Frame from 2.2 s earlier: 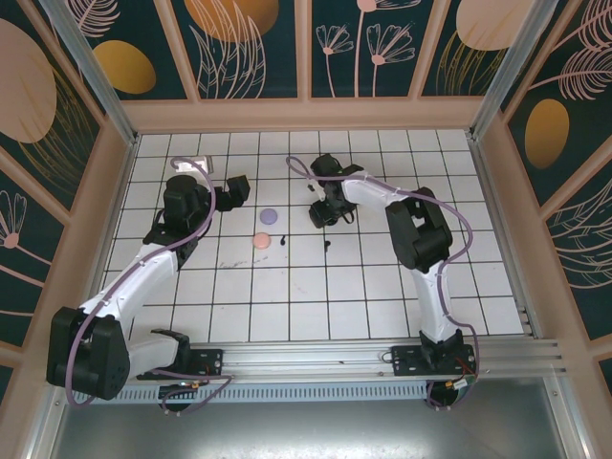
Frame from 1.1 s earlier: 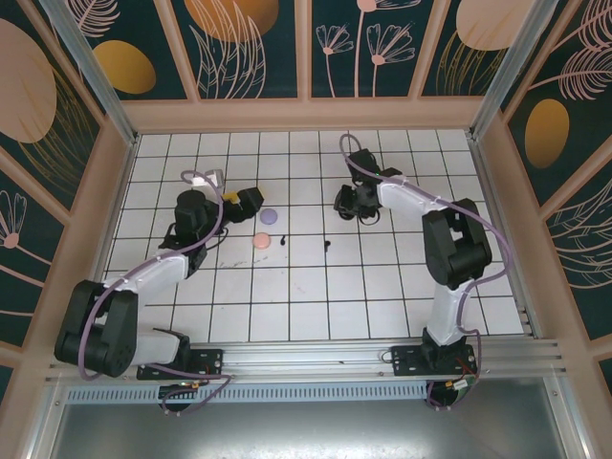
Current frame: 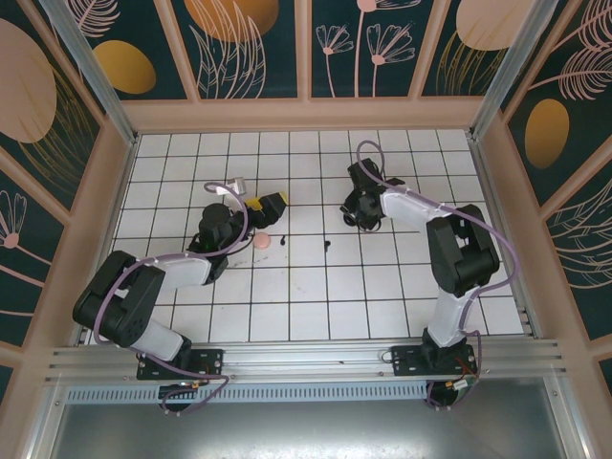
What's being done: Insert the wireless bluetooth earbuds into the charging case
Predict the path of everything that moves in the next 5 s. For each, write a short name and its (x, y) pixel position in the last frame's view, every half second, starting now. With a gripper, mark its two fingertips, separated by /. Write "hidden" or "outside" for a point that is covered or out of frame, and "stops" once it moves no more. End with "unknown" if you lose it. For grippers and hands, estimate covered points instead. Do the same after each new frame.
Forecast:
black charging case: (350, 219) (353, 229) (352, 231) (352, 231) (352, 231) (352, 231) (350, 229) (342, 219) (313, 182) (296, 178) (294, 178)
robot's left gripper: (264, 198)/(283, 194) (264, 191)/(283, 188) (264, 192)/(284, 188) (268, 189)/(288, 187) (267, 189)/(288, 188) (267, 189)/(288, 188) (267, 189)/(288, 188) (273, 200)/(291, 201) (280, 204)/(291, 206) (284, 192)/(292, 193) (287, 183)/(294, 184)
robot's right gripper: (349, 211)/(358, 219) (353, 225)/(363, 232) (345, 224)/(365, 235) (341, 220)/(365, 221) (341, 229)/(362, 229) (343, 233)/(360, 233) (345, 232)/(359, 233) (336, 215)/(349, 218) (308, 177)/(318, 186) (291, 173)/(300, 182) (286, 176)/(296, 185)

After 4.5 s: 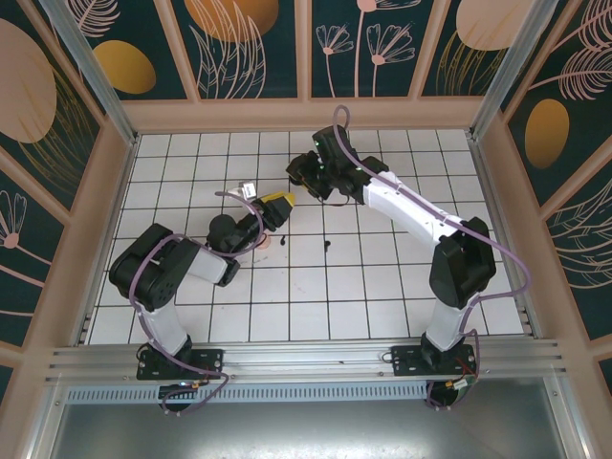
black charging case: (296, 178) (294, 178) (292, 178) (297, 180) (307, 184) (317, 189) (320, 198) (320, 196) stops
robot's left gripper: (284, 194)/(292, 195) (287, 183)/(294, 184) (289, 181)/(293, 181) (290, 181)/(293, 181) (297, 184)/(299, 184) (314, 191)/(315, 193) (318, 199)/(319, 201) stops
robot's right gripper: (291, 172)/(301, 182) (287, 176)/(296, 185) (285, 176)/(295, 185) (285, 174)/(296, 185) (316, 144)/(335, 163) (338, 191)/(358, 192) (329, 199)/(344, 195) (330, 198)/(343, 196) (340, 200)/(351, 198) (335, 197)/(341, 196) (326, 196)/(331, 195)

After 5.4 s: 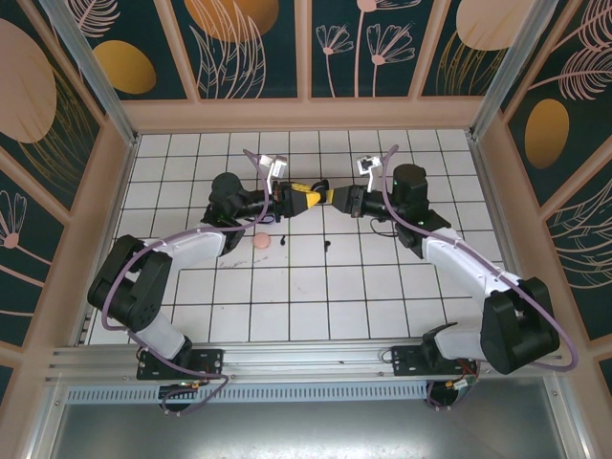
black charging case: (319, 191) (319, 190) (326, 183) (331, 182) (323, 206) (314, 212) (314, 211) (314, 209) (313, 208) (297, 194) (263, 165)
robot's left gripper: (318, 194)/(319, 196) (318, 192)/(318, 194) (306, 187)/(315, 197) (308, 179)/(316, 197) (306, 201)/(312, 214) (309, 204)/(313, 215) (310, 205)/(313, 214) (311, 207)/(313, 214) (313, 210)/(313, 212) (294, 193)/(296, 195) (257, 164)/(261, 166)
robot's right gripper: (326, 193)/(329, 193) (326, 191)/(326, 191) (334, 185)/(334, 185) (343, 180)/(343, 180) (333, 202)/(333, 202) (321, 208)/(322, 208) (322, 208)/(322, 208) (321, 205)/(322, 205) (322, 204)/(324, 202) (332, 190)/(351, 180) (317, 224)/(336, 221)

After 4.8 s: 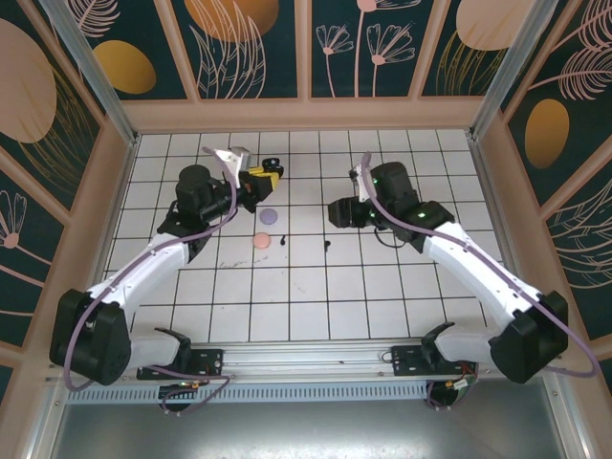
black charging case: (273, 168) (249, 159) (239, 156) stops
black earbud: (283, 240) (283, 240) hidden hidden hidden (297, 251) stops
robot's left gripper: (272, 173)/(275, 175) (245, 160)/(249, 161) (237, 158)/(241, 159) (238, 158)/(242, 158) stops
robot's right gripper: (330, 210)/(349, 206) (295, 233)/(314, 229) (280, 235)/(298, 230) (283, 236)/(301, 231) (298, 243)/(314, 239) (294, 237)/(311, 235) (285, 243)/(302, 241) (285, 248)/(301, 246) (286, 257)/(302, 255) (287, 242)/(301, 239) (290, 250)/(300, 247)

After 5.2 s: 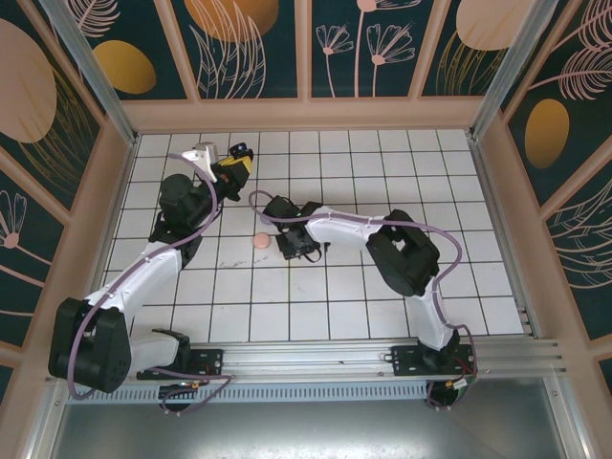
black charging case: (242, 154) (242, 154) (242, 154) (244, 155) (251, 176) (273, 183) (288, 173) (293, 169) (292, 164) stops
robot's left gripper: (242, 158)/(246, 159) (242, 158)/(246, 159) (242, 158)/(246, 159) (245, 161)/(248, 162) (252, 181)/(255, 183) (278, 196)/(281, 200) (291, 175)/(294, 179) (294, 175)/(297, 179) (291, 168)/(294, 173) stops
robot's right gripper: (291, 251)/(301, 248) (292, 251)/(298, 249) (294, 249)/(295, 249) (303, 217)/(303, 217) (320, 161)/(320, 161) (317, 142)/(317, 142) (311, 147)/(311, 147) (302, 150)/(303, 149) (296, 156)/(296, 155) stops

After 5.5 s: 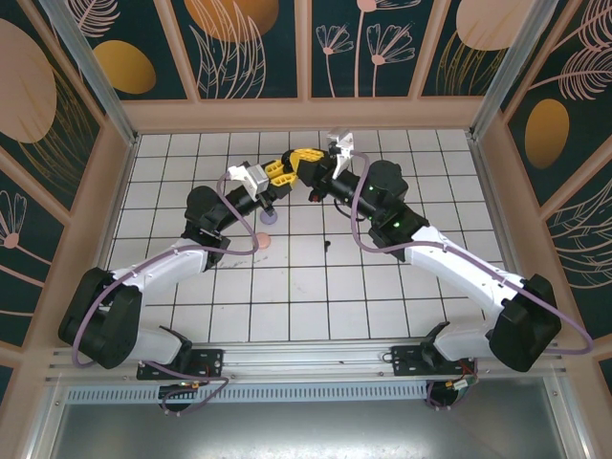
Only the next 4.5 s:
robot's right gripper: (295, 154)/(295, 154) (293, 156)/(293, 156) (294, 160)/(294, 160) (295, 164)/(295, 163) (293, 167)/(297, 163) (288, 168)/(304, 157) (285, 154)/(309, 141) (306, 148)/(324, 143) (322, 150)/(322, 150) (317, 163)/(317, 163)

